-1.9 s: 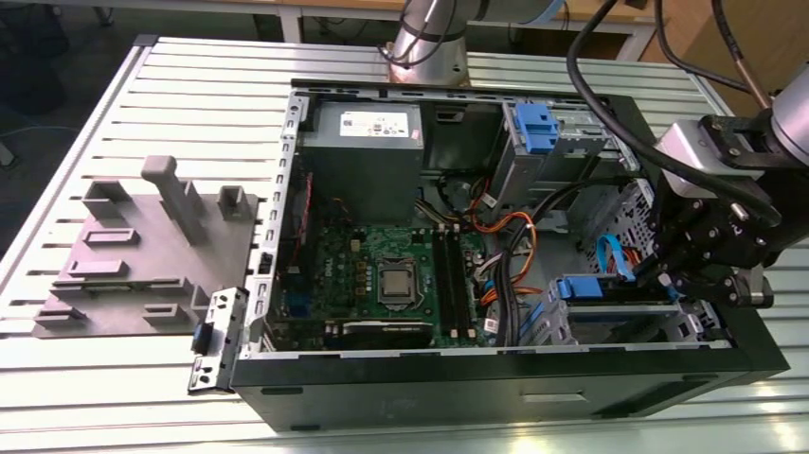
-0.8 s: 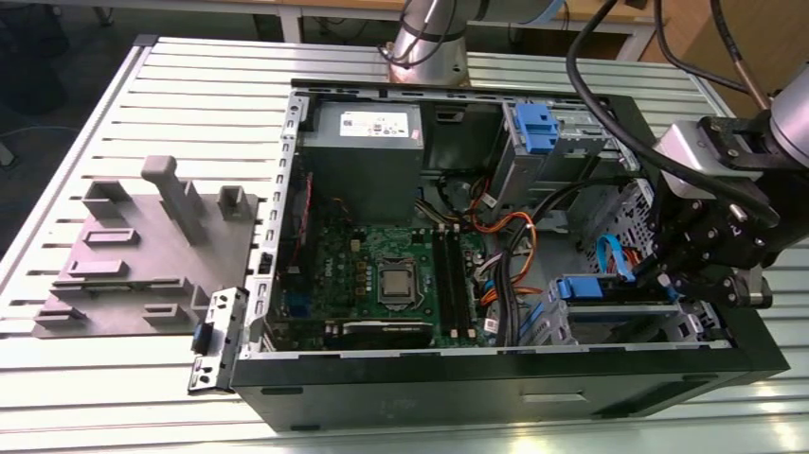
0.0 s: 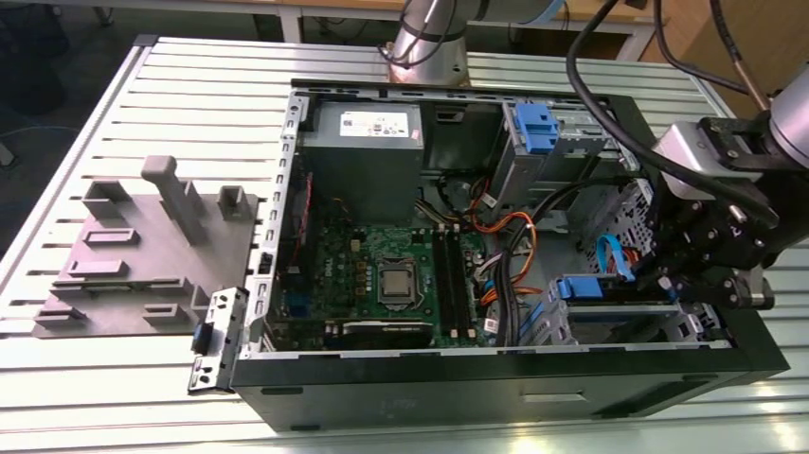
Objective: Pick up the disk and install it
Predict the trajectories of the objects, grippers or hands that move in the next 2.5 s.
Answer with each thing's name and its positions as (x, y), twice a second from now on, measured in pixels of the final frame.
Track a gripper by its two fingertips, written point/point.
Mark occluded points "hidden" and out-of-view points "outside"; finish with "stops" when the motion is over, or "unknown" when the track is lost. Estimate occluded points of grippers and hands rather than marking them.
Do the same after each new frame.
gripper: (648, 273)/(654, 286) (653, 268)/(658, 282) (660, 261)/(666, 275) (660, 257)/(666, 270) stops

